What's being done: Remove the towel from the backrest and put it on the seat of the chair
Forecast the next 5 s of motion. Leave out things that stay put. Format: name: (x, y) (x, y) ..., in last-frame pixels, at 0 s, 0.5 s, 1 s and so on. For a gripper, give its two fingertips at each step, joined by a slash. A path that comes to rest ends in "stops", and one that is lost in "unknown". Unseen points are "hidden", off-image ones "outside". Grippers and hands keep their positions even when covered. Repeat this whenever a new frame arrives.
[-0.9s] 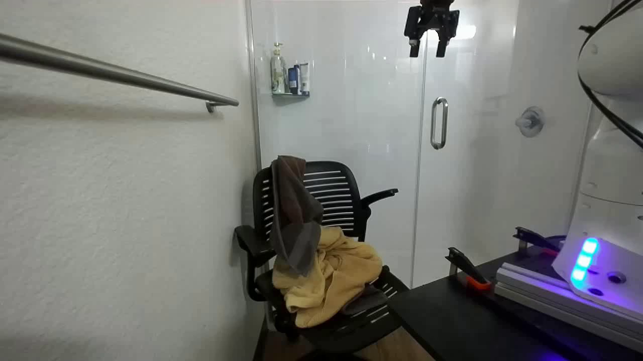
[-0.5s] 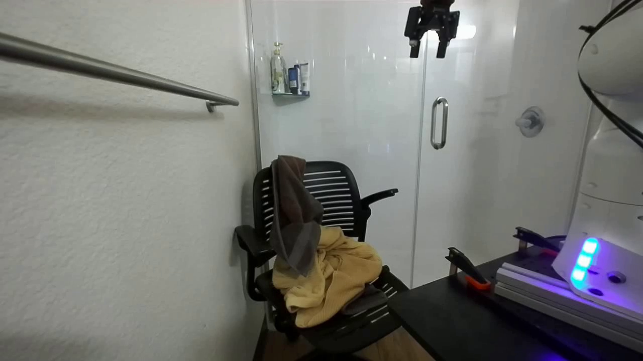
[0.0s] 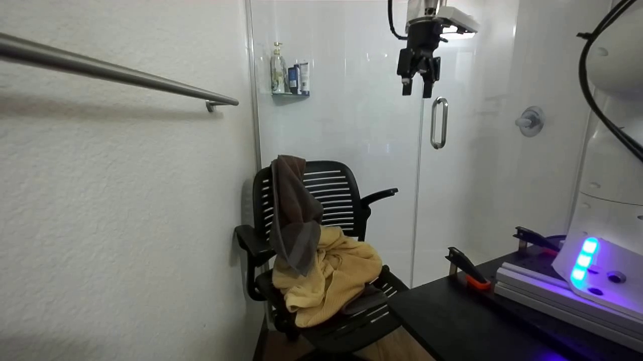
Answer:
gripper: (425, 98)/(408, 96) (390, 109)/(373, 110) (392, 109)/(375, 109) (366, 128)/(352, 128) (328, 135)/(317, 134) (322, 135)/(313, 133) (311, 157)/(306, 152) (306, 161)/(302, 156) (304, 167)/(295, 164) (295, 175)/(287, 175) (294, 177)/(290, 177)

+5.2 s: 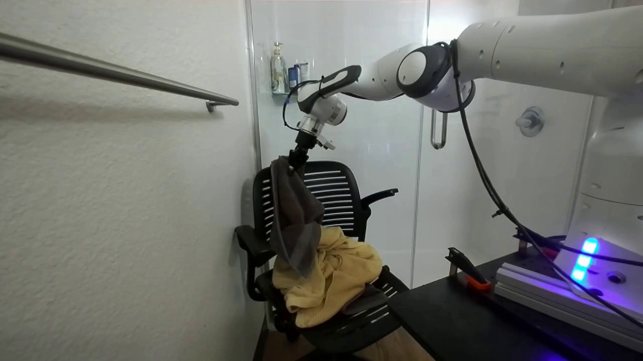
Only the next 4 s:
dark brown towel: (294, 218) (292, 201) (288, 176) (284, 151) (280, 138) (294, 152) (335, 182) (339, 191) (359, 168)
gripper: (293, 176)/(291, 176) (293, 159)/(292, 158) (288, 126)/(287, 125) (279, 98)/(278, 97) (272, 71)/(270, 70) (287, 69)/(285, 69) (329, 106)/(327, 106) (337, 115)/(335, 116) (354, 111)/(352, 111)

